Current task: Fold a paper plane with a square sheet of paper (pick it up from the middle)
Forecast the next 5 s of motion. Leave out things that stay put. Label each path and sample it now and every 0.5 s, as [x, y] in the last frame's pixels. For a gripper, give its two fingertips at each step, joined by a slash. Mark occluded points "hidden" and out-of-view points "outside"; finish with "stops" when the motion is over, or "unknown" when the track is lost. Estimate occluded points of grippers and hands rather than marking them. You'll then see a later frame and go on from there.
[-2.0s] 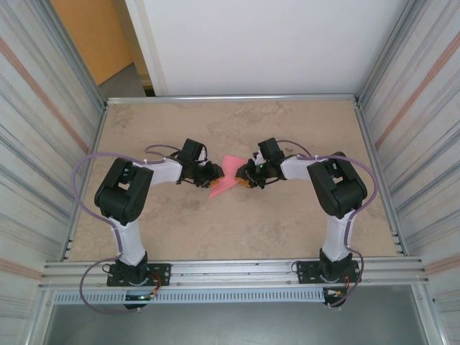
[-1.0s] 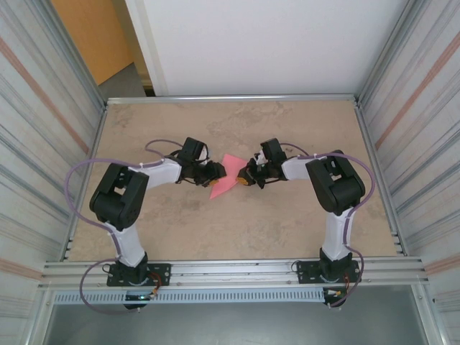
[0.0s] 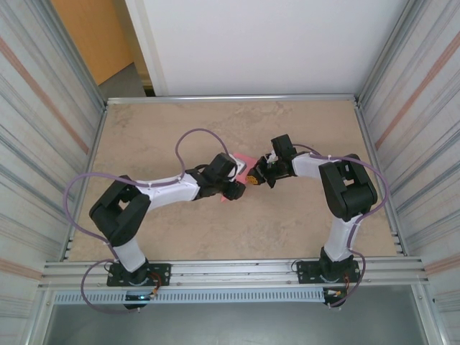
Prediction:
pink folded paper: [239, 172] [239, 172] [239, 172] [240, 173] [241, 173] [244, 177] [248, 178] stops
robot's left gripper: [231, 182]/[241, 188] [231, 182]/[240, 188] [231, 182]/[240, 189] [232, 182]/[241, 189] [232, 183]/[239, 188] [236, 187]/[238, 188] [240, 189]/[240, 189] [243, 186]/[243, 186] stops
robot's right gripper: [246, 178]/[246, 178] [246, 177]/[246, 177] [245, 176]/[246, 176] [245, 175]/[246, 176] [245, 175]/[246, 177] [246, 172]/[249, 177] [258, 161]/[265, 172] [261, 170]/[272, 179] [253, 174]/[264, 180] stops

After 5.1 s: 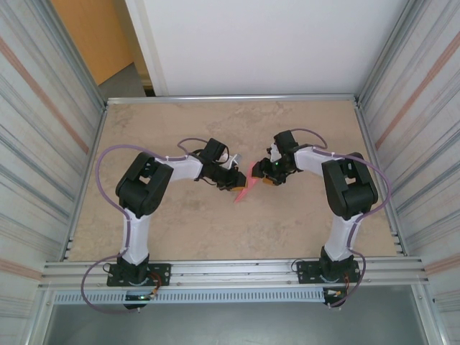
robot's left gripper: [245, 187]/[247, 186] [240, 183]/[245, 182] [237, 191]/[245, 190] [236, 194]/[244, 192] [237, 194]/[241, 194] stops
robot's right gripper: [253, 176]/[263, 180] [253, 177]/[263, 181] [253, 177]/[263, 181] [253, 177]/[263, 181] [253, 177]/[263, 181] [254, 178]/[263, 182] [254, 178]/[263, 182] [253, 176]/[264, 180] [248, 172]/[255, 174] [245, 178]/[248, 179] [248, 178]/[251, 179]

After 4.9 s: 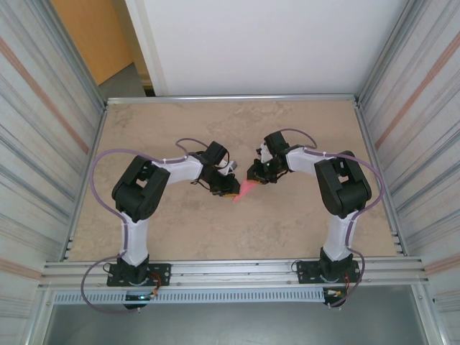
robot's left gripper: [236, 195]/[239, 194] [236, 195]/[239, 194] [236, 195]/[239, 194] [237, 182]/[240, 181] [248, 188]/[249, 188] [250, 188]/[250, 188] [248, 190]/[248, 190] [244, 194]/[244, 194] [231, 207]/[231, 207] [237, 193]/[237, 193] [236, 196]/[236, 196]
robot's right gripper: [247, 178]/[250, 179] [248, 179]/[251, 180] [250, 180]/[252, 181] [250, 181]/[252, 181] [251, 181]/[252, 181] [251, 181]/[252, 182] [250, 181]/[251, 182] [250, 182]/[251, 182] [249, 182]/[250, 182] [241, 186]/[242, 187] [241, 186]/[243, 186]

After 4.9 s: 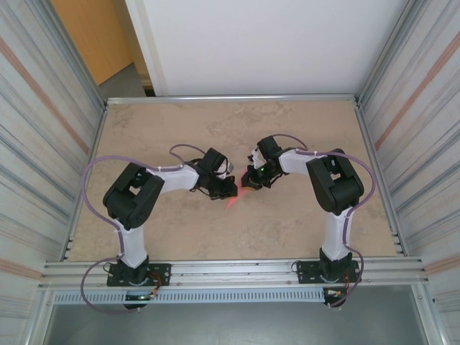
pink folded paper: [243, 185] [243, 185] [243, 185] [244, 184] [244, 184] [244, 184] [244, 184] [243, 185] [236, 182] [229, 180] [225, 178]
robot's left gripper: [237, 195]/[237, 195] [235, 197]/[235, 196] [235, 197]/[235, 197] [236, 197]/[236, 197] [236, 189]/[240, 187] [207, 185]/[222, 180] [196, 194]/[215, 188] [196, 195]/[215, 189] [195, 196]/[214, 189] [184, 189]/[203, 179] [190, 191]/[205, 180]
robot's right gripper: [241, 186]/[243, 187] [244, 178]/[245, 179] [243, 186]/[244, 186] [264, 171]/[265, 171] [268, 158]/[274, 161] [245, 175]/[260, 179] [241, 182]/[256, 187] [247, 183]/[256, 187] [249, 183]/[250, 183] [232, 164]/[232, 164] [234, 177]/[234, 177]

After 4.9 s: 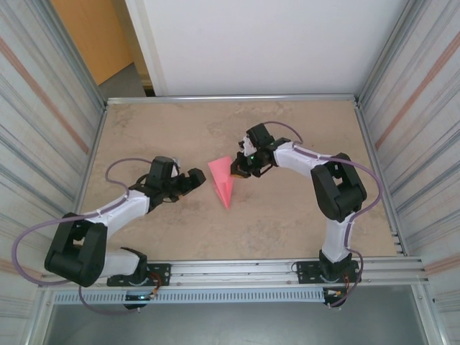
pink folded paper: [224, 178] [230, 179] [235, 180] stops
robot's left gripper: [188, 189]/[204, 178] [205, 194]/[217, 186] [220, 182]/[226, 179] [222, 181]/[222, 180] [216, 185]/[218, 184] [212, 183]/[217, 180] [225, 189]/[232, 187] [231, 190]/[238, 188] [233, 193]/[241, 191] stops
robot's right gripper: [231, 173]/[231, 173] [243, 177]/[243, 178] [243, 179]/[244, 179] stops

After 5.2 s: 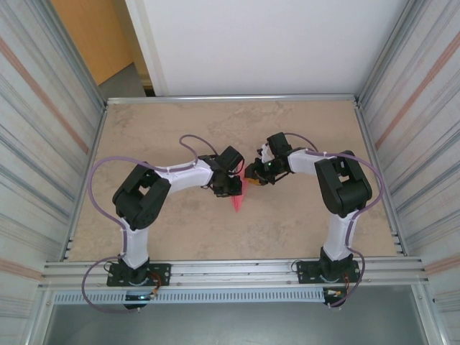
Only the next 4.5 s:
pink folded paper: [234, 181] [230, 178] [222, 159] [226, 156] stops
robot's left gripper: [235, 194]/[238, 194] [231, 189]/[232, 189] [222, 167]/[223, 168] [226, 164]/[228, 164] [223, 163]/[230, 164] [222, 163]/[230, 162] [221, 157]/[231, 156] [195, 153]/[214, 150] [144, 167]/[169, 160] [136, 161]/[161, 159]
robot's right gripper: [244, 177]/[248, 180] [254, 167]/[265, 173] [263, 165]/[276, 170] [264, 165]/[276, 171] [264, 166]/[276, 172] [263, 166]/[276, 172] [266, 164]/[279, 171] [284, 147]/[302, 153] [320, 151]/[345, 162] [324, 161]/[348, 169]

